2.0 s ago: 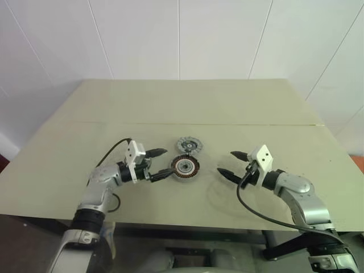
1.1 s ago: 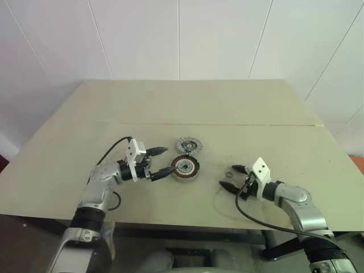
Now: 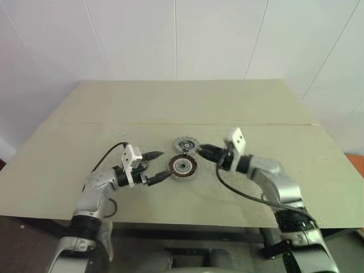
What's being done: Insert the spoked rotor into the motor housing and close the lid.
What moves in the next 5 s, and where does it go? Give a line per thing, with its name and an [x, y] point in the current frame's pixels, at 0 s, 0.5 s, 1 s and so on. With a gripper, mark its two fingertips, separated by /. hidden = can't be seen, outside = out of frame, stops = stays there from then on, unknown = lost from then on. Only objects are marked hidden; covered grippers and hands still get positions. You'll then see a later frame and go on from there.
small metal ring bearing: [198, 148] [179, 165] stops
right gripper: [200, 146]/[196, 151] [180, 163]/[177, 168] [179, 163]/[176, 168] [179, 162]/[176, 167] [180, 162]/[177, 167] [181, 163]/[178, 168] [181, 163]/[179, 168] [181, 163]/[179, 168] [181, 162]/[178, 167] stops

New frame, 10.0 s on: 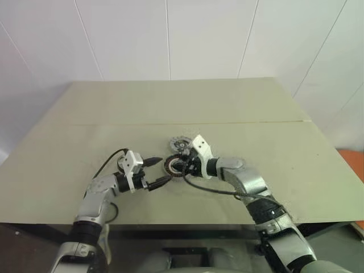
spoked rotor: [131, 163] [131, 163] [131, 163] [131, 163] [130, 164] [128, 164] [130, 163] [131, 163] [133, 159] [160, 141] [177, 149]
left gripper: [163, 159]/[173, 176] [163, 159]/[173, 177] [164, 160]/[174, 178] [164, 160]/[174, 178] [159, 155]/[170, 171] [148, 142]/[160, 154] [116, 164]/[119, 167] [125, 157]/[130, 158] [131, 159]/[134, 161] [159, 140]/[160, 143] [176, 148]/[176, 151]
right gripper: [179, 158]/[172, 167] [177, 150]/[176, 152] [178, 158]/[176, 160] [177, 164]/[175, 165] [173, 165]/[172, 167] [174, 156]/[173, 157] [190, 158]/[189, 159] [196, 158]/[196, 159] [200, 154]/[200, 156] [213, 151]/[213, 153] [212, 153]/[212, 155]

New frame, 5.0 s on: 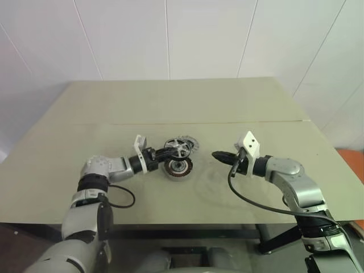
spoked rotor: [177, 149] [179, 158] [179, 161] [179, 163] [179, 162] [179, 161] [178, 165] stops
left gripper: [176, 148]/[176, 151] [177, 156]/[177, 159] [177, 159]/[177, 163] [178, 160]/[177, 165] [177, 153]/[172, 165] [175, 149]/[171, 158] [188, 149]/[193, 157] [197, 156]/[197, 158] [188, 158]/[188, 160] [182, 162]/[182, 164] [166, 162]/[166, 164]
right gripper: [212, 153]/[212, 155] [213, 154]/[213, 155] [213, 154]/[213, 155] [213, 154]/[213, 156] [213, 153]/[213, 155] [214, 152]/[214, 154] [213, 152]/[213, 154] [208, 161]/[208, 163] [209, 165]/[209, 167] [207, 164]/[208, 166] [196, 160]/[198, 169]

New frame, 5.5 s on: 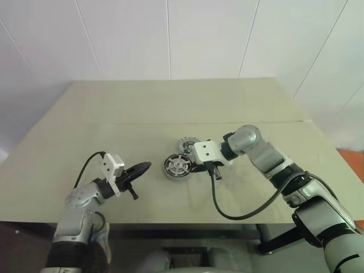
spoked rotor: [177, 165] [177, 165] [176, 165] [174, 163] [180, 160] [180, 160] [182, 168] [185, 172] [182, 174] stops
motor housing with copper coils: [177, 167] [177, 167] [176, 167] [174, 165] [179, 162] [179, 162] [182, 169] [185, 173] [182, 176] stops
round grey motor lid: [190, 146] [190, 146] [190, 146] [190, 146] [202, 150] [200, 148] hidden hidden [214, 172] stops
right gripper: [185, 157]/[189, 171] [184, 165]/[187, 181] [187, 167]/[189, 182] [188, 165]/[190, 173] [187, 165]/[188, 172] [187, 165]/[188, 172] [188, 173]/[189, 179] [192, 179]/[192, 184] [181, 177]/[181, 182] [183, 167]/[182, 170] [204, 165]/[203, 168]

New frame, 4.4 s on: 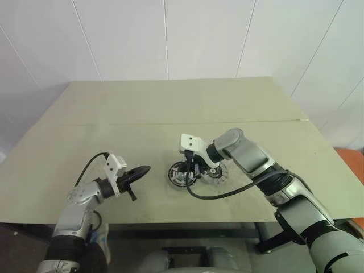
spoked rotor: [182, 174] [182, 174] [182, 174] [182, 174] [181, 174] [177, 174] [176, 174] stops
motor housing with copper coils: [182, 176] [182, 176] [182, 176] [182, 176] [181, 176] [177, 176] [176, 176] stops
round grey motor lid: [214, 172] [213, 172] [213, 171] [213, 171] [212, 171] [206, 165] [204, 163] [186, 162] [178, 164] [175, 170] [174, 170]
left gripper: [150, 166]/[151, 168] [156, 167]/[156, 168] [161, 167]/[161, 169] [164, 167]/[164, 169] [165, 168]/[165, 170] [166, 171]/[166, 173] [167, 170]/[167, 172] [164, 168]/[164, 170] [154, 165]/[154, 166] stops
right gripper: [179, 167]/[178, 171] [200, 165]/[199, 168] [221, 163]/[220, 166] [232, 164]/[231, 167] [227, 169]/[227, 172] [219, 160]/[219, 163] [216, 155]/[216, 158] [194, 161]/[194, 163] [183, 161]/[182, 164] [178, 162]/[173, 170] [182, 159]/[172, 173]

